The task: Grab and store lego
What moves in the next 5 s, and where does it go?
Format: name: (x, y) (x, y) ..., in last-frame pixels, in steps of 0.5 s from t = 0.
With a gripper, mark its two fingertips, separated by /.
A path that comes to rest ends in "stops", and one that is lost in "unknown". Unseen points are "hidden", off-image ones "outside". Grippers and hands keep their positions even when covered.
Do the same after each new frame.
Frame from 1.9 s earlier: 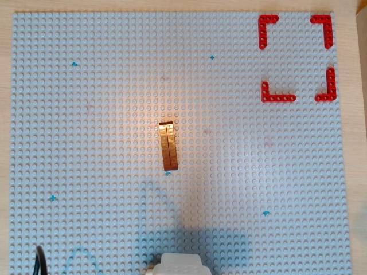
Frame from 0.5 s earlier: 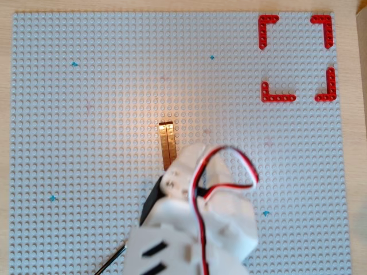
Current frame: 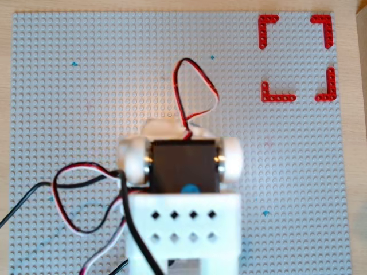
white robot gripper: (179, 151)/(189, 152) (162, 144)/(173, 144) (156, 143)/(172, 144) (142, 144)/(173, 147) (138, 147)/(172, 149) (137, 149)/(173, 151) (141, 150)/(177, 152) (146, 151)/(181, 154) (152, 140)/(185, 143) (157, 140)/(180, 143) (160, 143)/(178, 145)

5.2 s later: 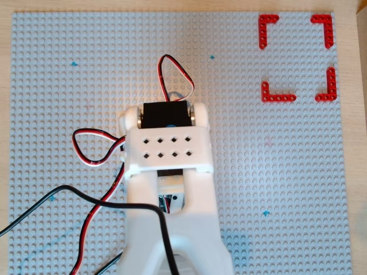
white robot gripper: (162, 144)/(177, 146) (159, 131)/(175, 133) (213, 100)/(227, 105) (266, 69)/(279, 78) (292, 62)/(302, 74) (289, 56)/(307, 74) (272, 47)/(294, 65) (235, 56)/(261, 70) (125, 136)/(161, 139) outside outside

